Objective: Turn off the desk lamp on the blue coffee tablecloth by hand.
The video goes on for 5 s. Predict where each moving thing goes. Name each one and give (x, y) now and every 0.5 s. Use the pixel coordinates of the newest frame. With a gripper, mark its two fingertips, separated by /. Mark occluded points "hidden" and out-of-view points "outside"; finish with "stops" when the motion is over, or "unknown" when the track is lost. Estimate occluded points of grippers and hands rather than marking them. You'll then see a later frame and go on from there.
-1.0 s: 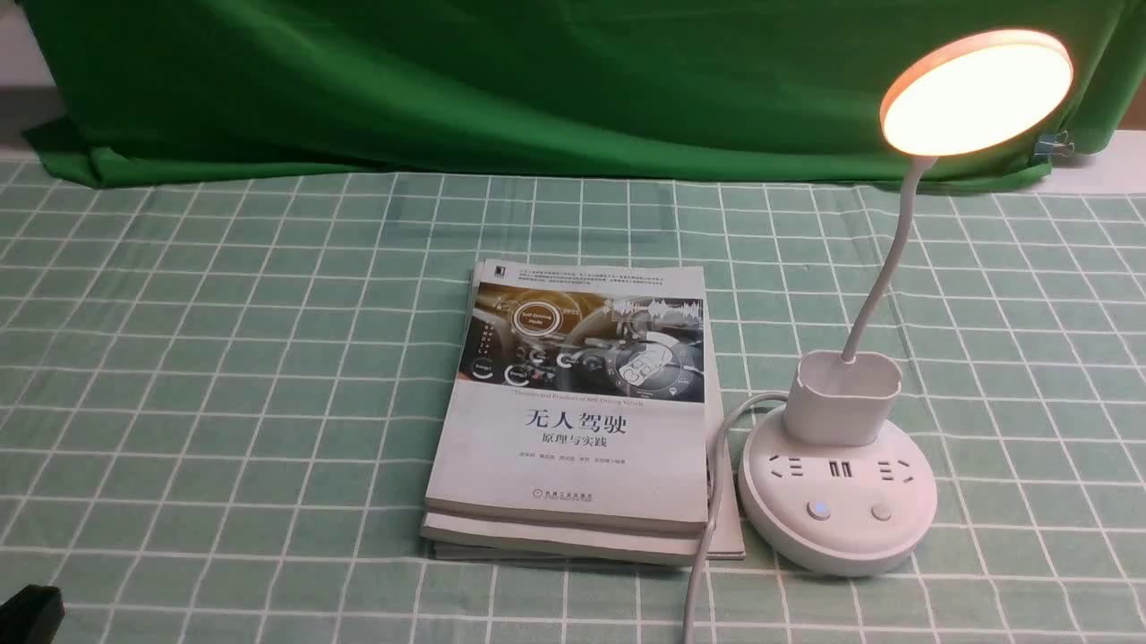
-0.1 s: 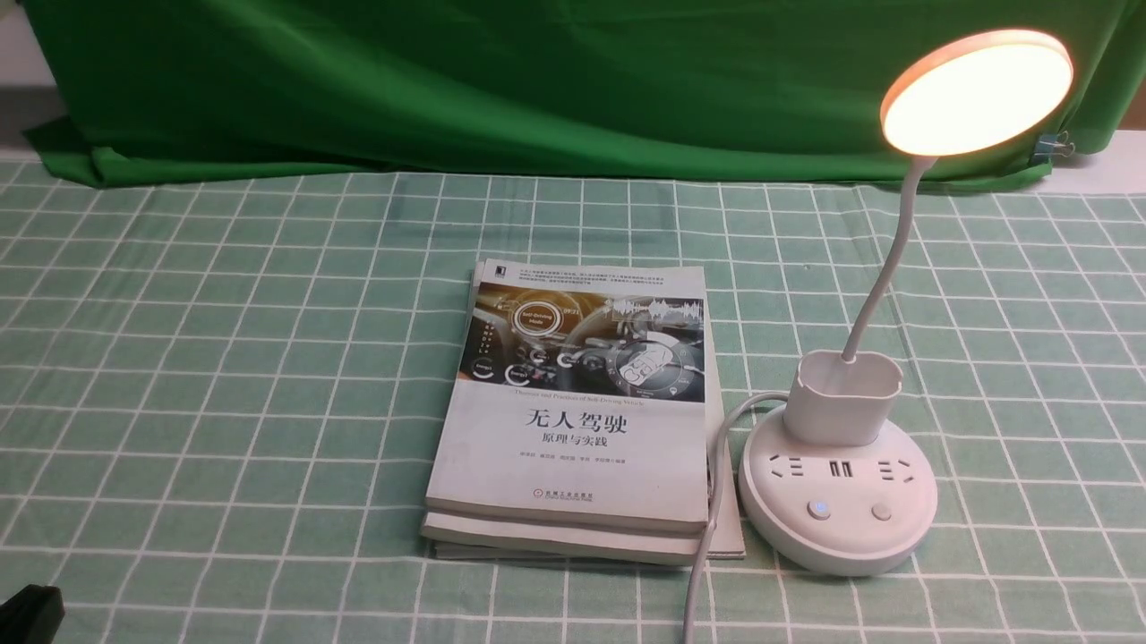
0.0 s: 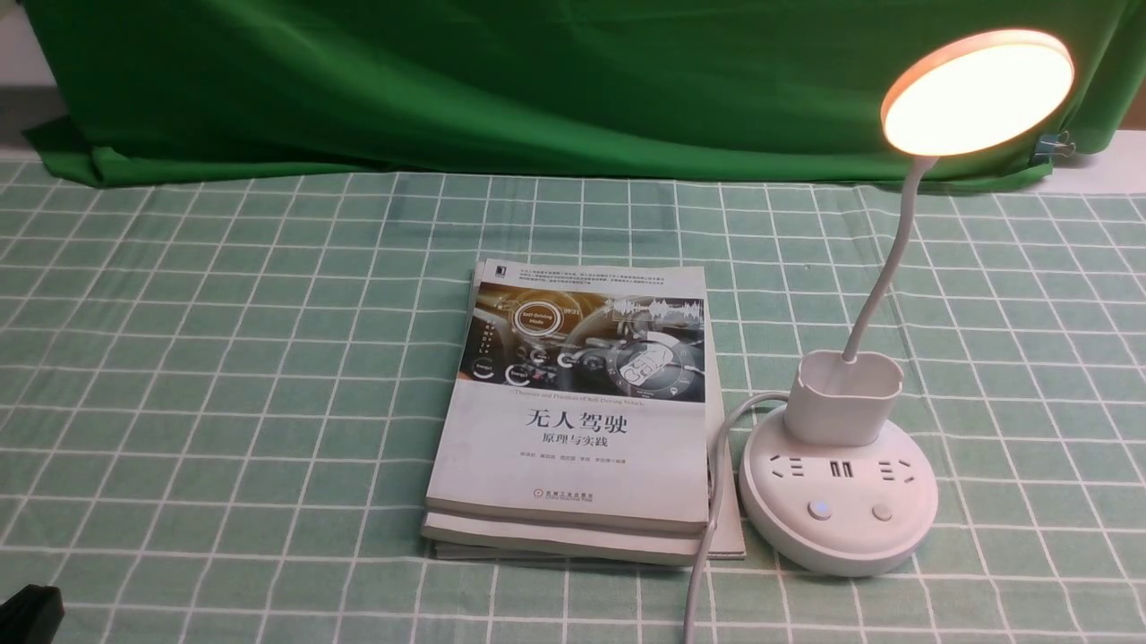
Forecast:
robot's right gripper: outside outside (1117, 502)/(1124, 501) (910, 537)/(915, 536) (879, 480)/(884, 479) (866, 510)/(871, 509) (888, 487)/(893, 485) (884, 502)/(889, 501) (886, 490)/(891, 489) stops

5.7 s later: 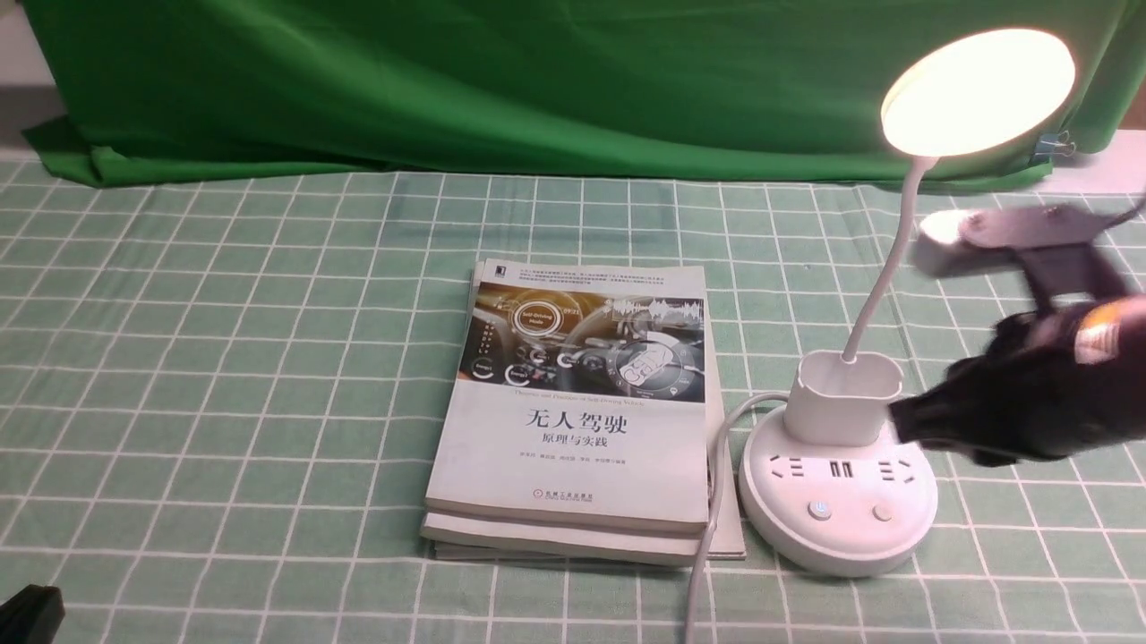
robot's right gripper: (929, 431)/(935, 430) (919, 489)/(925, 488) (881, 497)/(886, 496) (874, 485)/(879, 484) (882, 490)/(887, 489) (931, 468)/(936, 467) (1036, 476)/(1044, 475) outside outside outside outside

